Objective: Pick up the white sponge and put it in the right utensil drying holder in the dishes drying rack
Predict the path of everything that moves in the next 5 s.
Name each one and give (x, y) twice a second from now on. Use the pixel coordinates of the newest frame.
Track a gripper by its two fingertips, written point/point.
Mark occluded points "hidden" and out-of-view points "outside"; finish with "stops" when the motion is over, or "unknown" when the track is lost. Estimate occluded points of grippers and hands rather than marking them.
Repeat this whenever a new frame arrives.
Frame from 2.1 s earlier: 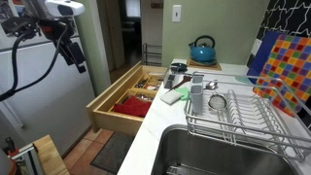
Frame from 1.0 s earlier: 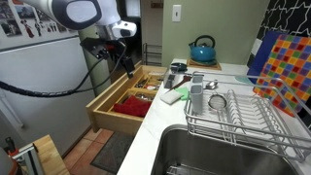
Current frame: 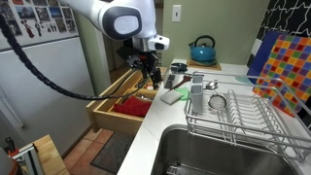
white sponge: (172, 97) (172, 97) (172, 97) (172, 97) (172, 97) (172, 94) (172, 79) (172, 71) (182, 71) (206, 72) (204, 72)
gripper: (156, 88)/(146, 79) (172, 92)/(161, 84) (181, 95)/(169, 86) (181, 98)/(171, 89) (178, 98)/(172, 92) (176, 94)/(175, 94) (176, 77)/(175, 76) (175, 67)/(175, 67) (185, 61)/(184, 61) (214, 67)/(213, 67) (213, 66)/(212, 66)

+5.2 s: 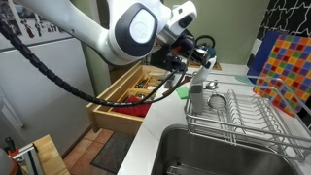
white sponge: (203, 72) (202, 73) (201, 74) (201, 75) (202, 81) (201, 83) (202, 85) (201, 86) (200, 86) stops
gripper: (208, 66)/(207, 66) (207, 68)/(206, 68) (204, 68)/(203, 68) (205, 68)/(204, 68) (207, 74)/(206, 74) (205, 78)/(205, 78) (207, 82)/(207, 82) (207, 81)/(206, 81) (205, 81)/(204, 81) (203, 82)/(202, 82) (200, 84)/(200, 84)

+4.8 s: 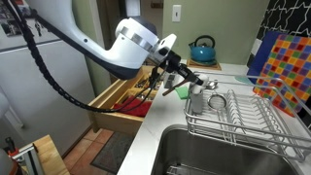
gripper: (201, 83)/(201, 83) (200, 84)/(199, 82) (199, 86)/(198, 86) (198, 89)/(197, 89) (197, 92)/(196, 92) (197, 94)/(197, 93) (198, 94)/(197, 92) (197, 93)/(197, 92) (198, 93)/(196, 87) (198, 91)/(195, 81) (199, 91)/(197, 84)

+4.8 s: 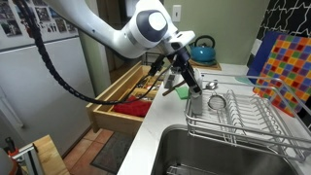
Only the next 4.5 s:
gripper: (199, 91)/(196, 82) (198, 90)/(197, 86) (196, 93)/(196, 91) (197, 97)/(196, 89) (197, 97)/(196, 89) (199, 91)/(198, 84) (200, 89)/(197, 77) (201, 84)/(197, 72) (206, 72)/(196, 64) (210, 57)/(191, 57)

